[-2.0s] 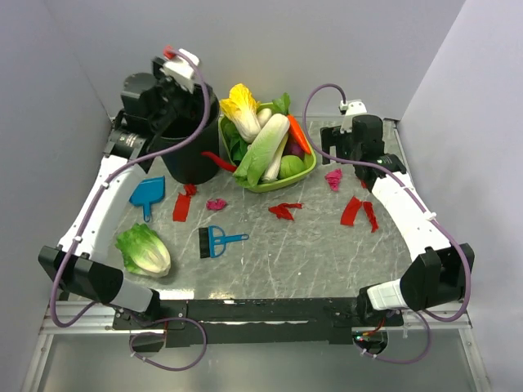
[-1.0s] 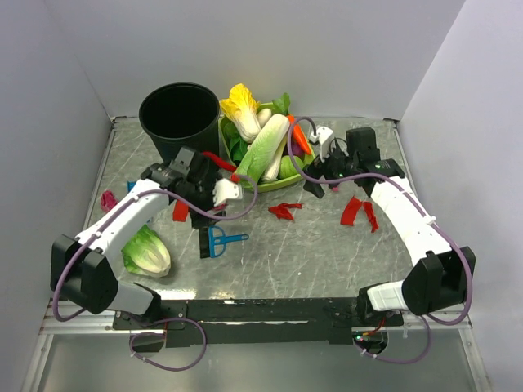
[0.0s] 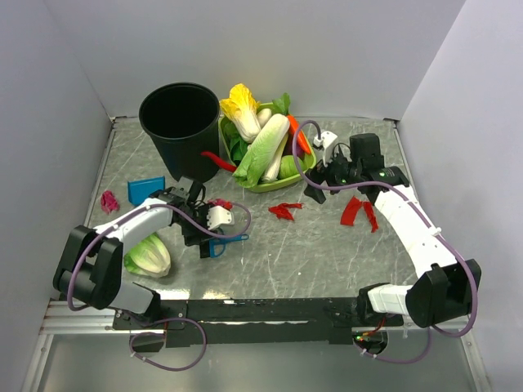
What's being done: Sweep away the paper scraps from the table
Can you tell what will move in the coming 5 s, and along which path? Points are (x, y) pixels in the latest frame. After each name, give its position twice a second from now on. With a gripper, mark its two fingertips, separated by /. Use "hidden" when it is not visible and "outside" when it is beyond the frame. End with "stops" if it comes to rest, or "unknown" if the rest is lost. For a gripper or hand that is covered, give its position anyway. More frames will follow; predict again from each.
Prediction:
blue hand brush: (217, 242) (218, 242) (222, 244) (222, 227) (212, 229) stops
robot's left gripper: (201, 228)/(202, 244) (203, 233)/(204, 244) (204, 239)/(204, 239) (210, 222)/(210, 222) (211, 206)/(211, 206) (205, 196)/(210, 208) (186, 198)/(202, 210) (190, 217)/(201, 223) (193, 223)/(204, 230) (189, 223)/(200, 230) (188, 225)/(193, 235)
robot's right gripper: (305, 192)/(321, 173) (305, 191)/(322, 173) (304, 189)/(321, 171) (302, 181)/(318, 162) (297, 189)/(309, 169) (286, 177)/(297, 159) (290, 189)/(302, 172) stops

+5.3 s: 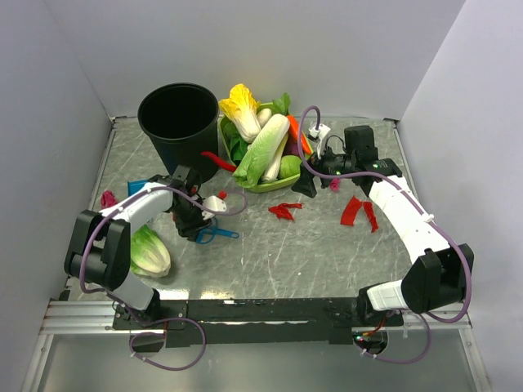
blue hand brush: (208, 229) (210, 229) (220, 220) (225, 215) (224, 206) (230, 182) (236, 172) (246, 164) stops
robot's left gripper: (192, 228)/(194, 237) (194, 240)/(194, 245) (198, 240)/(198, 240) (211, 219)/(211, 219) (211, 204)/(211, 204) (216, 185)/(216, 185) (216, 158)/(225, 179) (239, 150)/(243, 166) (241, 153)/(241, 153) stops
robot's right gripper: (292, 187)/(305, 170) (292, 189)/(306, 171) (293, 188)/(307, 170) (289, 188)/(299, 167) (268, 200)/(268, 173) (246, 191)/(245, 173) (260, 168)/(260, 168) (265, 165)/(265, 165) (273, 150)/(276, 139) (272, 148)/(272, 140) (266, 155)/(267, 145)

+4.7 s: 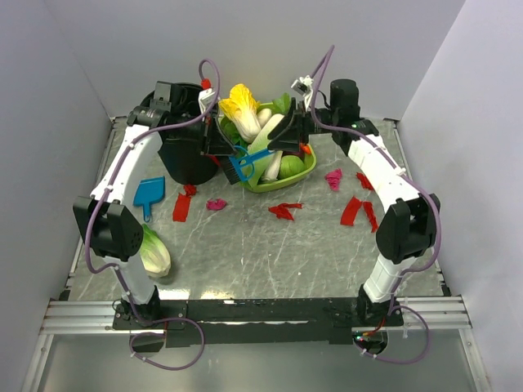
blue hand brush: (244, 163) (244, 163) (244, 164) (244, 164) (244, 164) (244, 163) (244, 164) (272, 168) (282, 179) (281, 176) (269, 168)
robot's left gripper: (238, 153)/(238, 153) (239, 152)/(239, 152) (240, 152)/(240, 152) (239, 152)/(239, 152) (239, 152)/(239, 152) (239, 151)/(239, 151) (239, 149)/(239, 152) (191, 159)/(205, 169) (143, 198)/(160, 200) (142, 197)/(158, 197) (141, 210)/(157, 209)
robot's right gripper: (267, 146)/(267, 137) (263, 158)/(263, 150) (260, 153)/(260, 150) (260, 154)/(260, 153) (259, 154)/(259, 153) (259, 154)/(259, 152) (259, 154)/(259, 153) (289, 158)/(290, 157) (297, 175)/(297, 174) (297, 174)/(297, 173) (282, 164)/(282, 163)

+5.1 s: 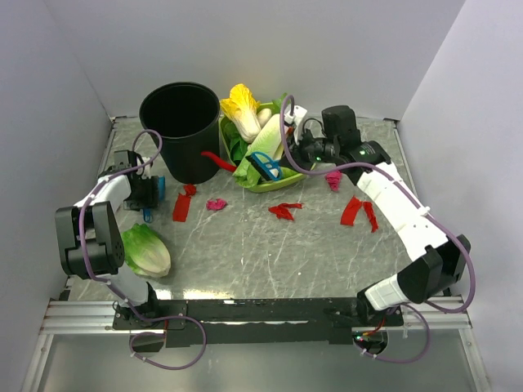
blue hand brush: (266, 167) (265, 165) (266, 167) (266, 167) (263, 168) (254, 170) (217, 167) (162, 184) (130, 173) (162, 178) (209, 153)
blue dustpan: (147, 194) (147, 194) (150, 195) (152, 195) (147, 191) (132, 180) (112, 156) (100, 139) (98, 139) (81, 139) (95, 161)
robot's left gripper: (141, 210)/(157, 209) (141, 216)/(155, 215) (146, 215)/(151, 215) (146, 218)/(150, 217) (145, 216)/(149, 215) (130, 204)/(135, 203) (114, 189)/(119, 188) (113, 173)/(118, 171) (113, 175)/(118, 174) (76, 167)/(83, 166) (72, 192)/(78, 194)
robot's right gripper: (279, 162)/(280, 161) (277, 161)/(278, 160) (279, 164)/(279, 163) (278, 164)/(278, 163) (278, 164)/(279, 162) (268, 165)/(268, 164) (226, 161)/(226, 160) (171, 179)/(172, 178) (144, 172)/(145, 172) (176, 168)/(176, 167) (227, 147)/(228, 146)

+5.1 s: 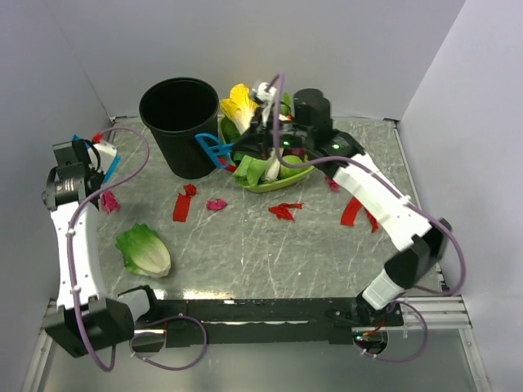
blue hand brush: (214, 150) (239, 145) (242, 153) (245, 164) (246, 165) (245, 166) (245, 167) (246, 169) (243, 170) (215, 184) (194, 179)
blue dustpan: (96, 163) (83, 191) (71, 182) (94, 178) (125, 188) (83, 177) hidden hidden (157, 196) (142, 201) (131, 187)
larger pink paper scrap: (109, 201) (109, 201) (109, 201) (112, 201) (117, 199) (117, 199) (121, 198) (133, 196) (180, 190) stops
robot's left gripper: (71, 193)/(76, 195) (63, 197)/(67, 201) (52, 188)/(54, 192) (76, 179)/(78, 183) (102, 190)/(105, 194) (63, 181)/(66, 185) (64, 181)/(66, 185) (90, 191)/(92, 195) (129, 199)/(132, 203) (121, 222)/(126, 223) (110, 203)/(115, 202)
robot's right gripper: (231, 146)/(231, 145) (252, 143)/(253, 142) (255, 150)/(255, 149) (259, 162)/(259, 161) (260, 162)/(260, 161) (258, 162)/(259, 161) (258, 162)/(259, 161) (258, 165)/(259, 165) (259, 165)/(259, 164) (231, 184)/(231, 183) (197, 200)/(197, 199)

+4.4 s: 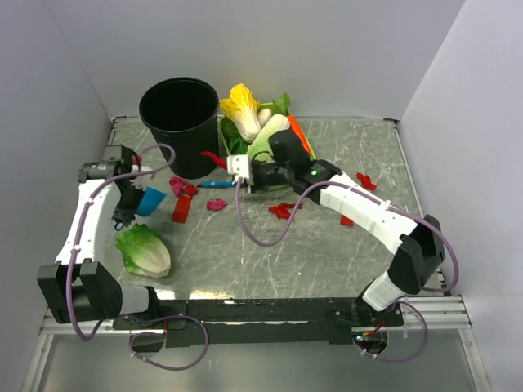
blue hand brush: (217, 185) (196, 179) (175, 174) (183, 191) (249, 235) (280, 238) (292, 223) (322, 201) (310, 206) (295, 214) (312, 201)
blue dustpan: (143, 203) (132, 189) (121, 175) (119, 171) (132, 177) (162, 202) (198, 234) (211, 244) (210, 244) (205, 248) (201, 248)
larger pink paper scrap: (181, 187) (181, 187) (181, 187) (181, 187) (253, 235) (287, 250) (301, 247) (321, 235) (328, 229) stops
small pink paper scrap: (217, 204) (217, 204) (217, 204) (217, 204) (249, 216) (262, 221) stops
flat red paper strip: (181, 209) (181, 209) (181, 209) (181, 212) (219, 241) (233, 251) stops
small crumpled red scrap: (191, 190) hidden hidden hidden (292, 250) (303, 252) (319, 255) (324, 256) stops
twisted red paper scrap: (284, 211) (284, 211) (284, 211) (284, 211) (284, 211) (284, 211) (284, 211) (284, 211) (284, 211) (285, 211) (317, 202)
robot's left gripper: (123, 223)/(127, 224) (110, 203)/(115, 202) (117, 203)/(122, 202) (117, 202)/(122, 201) (130, 205)/(134, 204) (154, 237)/(157, 239) (177, 246)/(178, 250) (182, 250)/(183, 254) (181, 245)/(182, 249) (175, 248)/(176, 252) (171, 247)/(171, 251)
robot's right gripper: (234, 183)/(234, 181) (199, 199)/(198, 198) (181, 180)/(181, 178) (192, 197)/(191, 196) (248, 231)/(247, 230) (310, 232)/(309, 230) (295, 208)/(296, 207) (346, 199)/(347, 199) (325, 200)/(326, 200) (303, 205)/(304, 205) (334, 194)/(335, 195)

